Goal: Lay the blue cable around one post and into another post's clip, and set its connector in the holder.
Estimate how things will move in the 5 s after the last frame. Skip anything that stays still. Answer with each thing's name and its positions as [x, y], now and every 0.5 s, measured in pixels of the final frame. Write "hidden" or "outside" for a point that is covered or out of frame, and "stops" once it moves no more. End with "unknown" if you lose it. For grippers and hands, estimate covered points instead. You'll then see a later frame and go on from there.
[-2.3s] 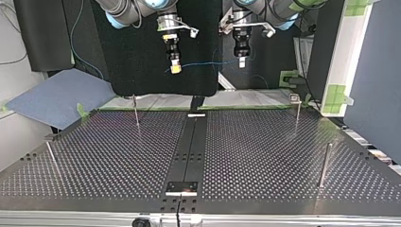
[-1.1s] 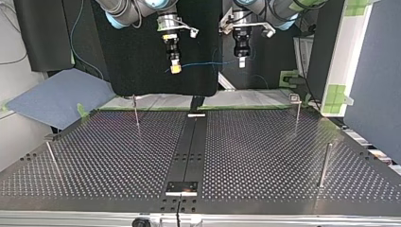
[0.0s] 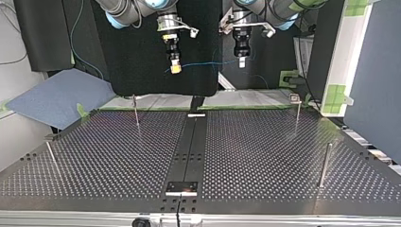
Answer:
robot's right gripper: [176, 69] [176, 69] [176, 69] [176, 69] [176, 69] [176, 69] [176, 69] [176, 69] [186, 62] [194, 56] [185, 61]

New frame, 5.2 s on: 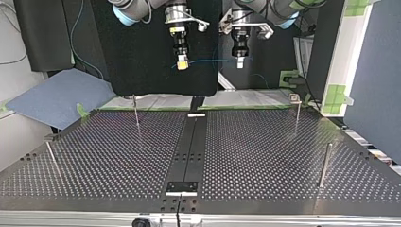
blue cable: [222, 60] [223, 68] [228, 80] [240, 90] [258, 99] [277, 108] [279, 124] [281, 134] [284, 141] [286, 148] [289, 154]
robot's left gripper: [239, 67] [238, 74] [249, 88] [269, 98] [306, 114] [334, 118] [343, 134] [360, 150] [374, 159] [377, 170] [371, 175]
robot's right gripper: [183, 64] [185, 75] [188, 86] [198, 96] [206, 107] [219, 112] [228, 127] [229, 137] [231, 141] [229, 146] [227, 154]

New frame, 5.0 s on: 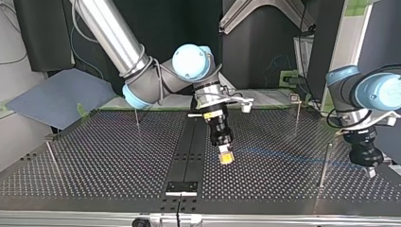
blue cable: [289, 154] [284, 157] [278, 158] [276, 157] [274, 156] [274, 155] [275, 153] [274, 149] [271, 147] [267, 146] [261, 144]
robot's left gripper: [371, 175] [358, 172] [346, 168] [343, 167] [332, 167] [333, 166] [333, 165] [334, 163] [330, 157] [329, 158] [334, 157]
robot's right gripper: [227, 154] [217, 162] [207, 160] [204, 154] [204, 150] [204, 144] [205, 140] [203, 130] [200, 126] [186, 118] [166, 114]

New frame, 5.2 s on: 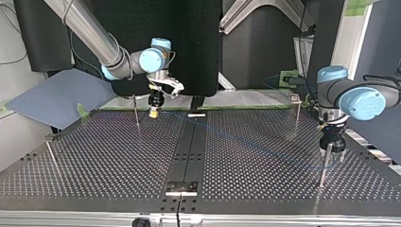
blue cable: [258, 144] [252, 141] [246, 135] [243, 125] [240, 115] [236, 116] [232, 120] [231, 119] [233, 114] [233, 120] [235, 116]
robot's left gripper: [333, 157] [332, 157] [332, 157] [331, 157] [329, 156] [329, 158] [325, 158] stops
robot's right gripper: [157, 112] [141, 105] [135, 95] [126, 76] [119, 64] [109, 68] [94, 73] [94, 68] [100, 70] [99, 64] [104, 63]

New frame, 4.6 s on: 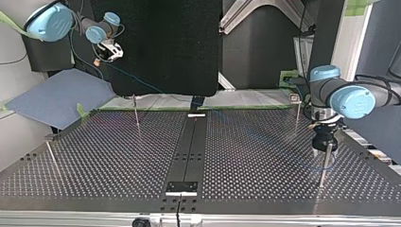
blue cable: [233, 122] [236, 114] [236, 114] [237, 112] [239, 108] stops
robot's left gripper: [325, 158] [324, 157] [321, 150] [320, 144] [321, 140] [316, 133] [322, 128] [339, 119] [355, 128] [332, 131] [326, 132]
robot's right gripper: [100, 62] [105, 65] [107, 74] [108, 76] [109, 77] [110, 77] [110, 77] [112, 78] stops

